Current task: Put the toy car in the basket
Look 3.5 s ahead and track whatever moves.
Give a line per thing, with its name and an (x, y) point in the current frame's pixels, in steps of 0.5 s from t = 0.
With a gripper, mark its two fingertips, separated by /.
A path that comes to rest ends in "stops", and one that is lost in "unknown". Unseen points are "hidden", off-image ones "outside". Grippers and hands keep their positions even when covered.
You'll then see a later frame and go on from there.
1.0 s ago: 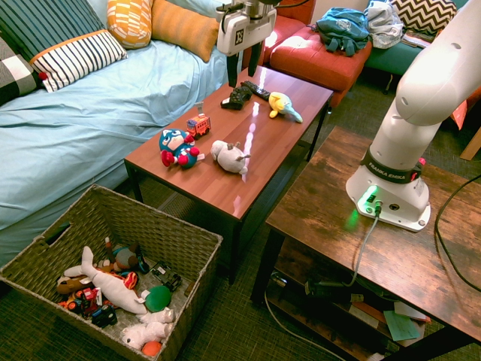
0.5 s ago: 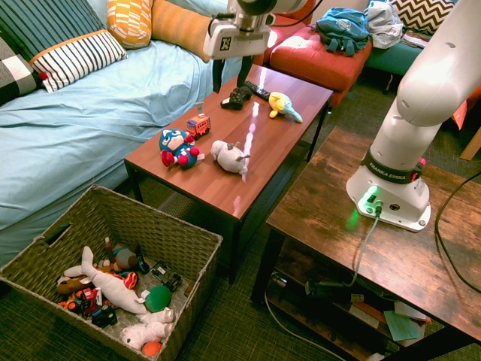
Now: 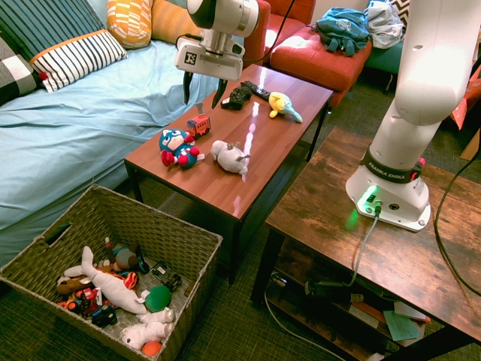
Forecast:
red toy fire truck: (198, 126) (198, 126) (197, 126) (197, 125) (188, 117) (164, 112) (135, 135) (106, 158)
robot gripper: (186, 105)/(213, 108) (185, 120)/(209, 124) (184, 126)/(207, 128) (186, 129)/(205, 130) (179, 121)/(195, 122) (156, 116)/(172, 117) (127, 143)/(144, 141) (98, 169)/(117, 165)

